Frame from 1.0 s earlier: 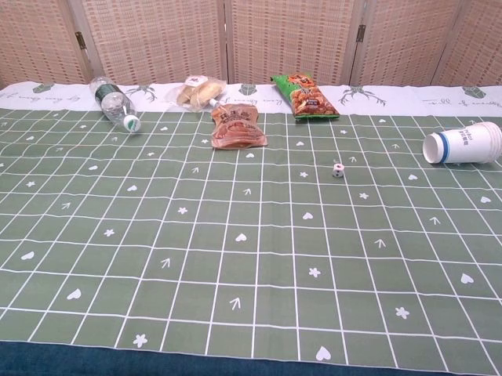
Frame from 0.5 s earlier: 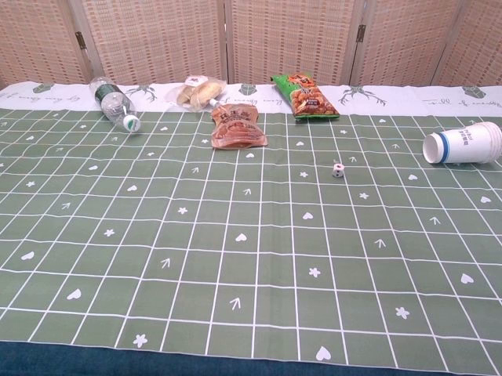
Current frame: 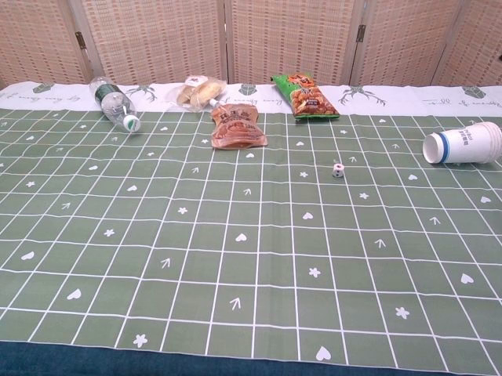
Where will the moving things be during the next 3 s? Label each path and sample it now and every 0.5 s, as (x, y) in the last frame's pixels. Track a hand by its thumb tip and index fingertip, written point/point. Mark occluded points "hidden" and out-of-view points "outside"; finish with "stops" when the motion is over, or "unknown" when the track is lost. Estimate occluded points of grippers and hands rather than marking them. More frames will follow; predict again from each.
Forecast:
small white die: (338, 170) (338, 170) (338, 170) (339, 170) (342, 171) (343, 163) (339, 150)
right robot hand: outside (388, 148)/(371, 129) (352, 165)/(341, 152) (342, 176)/(334, 164) (340, 178)/(335, 169) (344, 161)/(337, 150) (367, 107)/(348, 83)

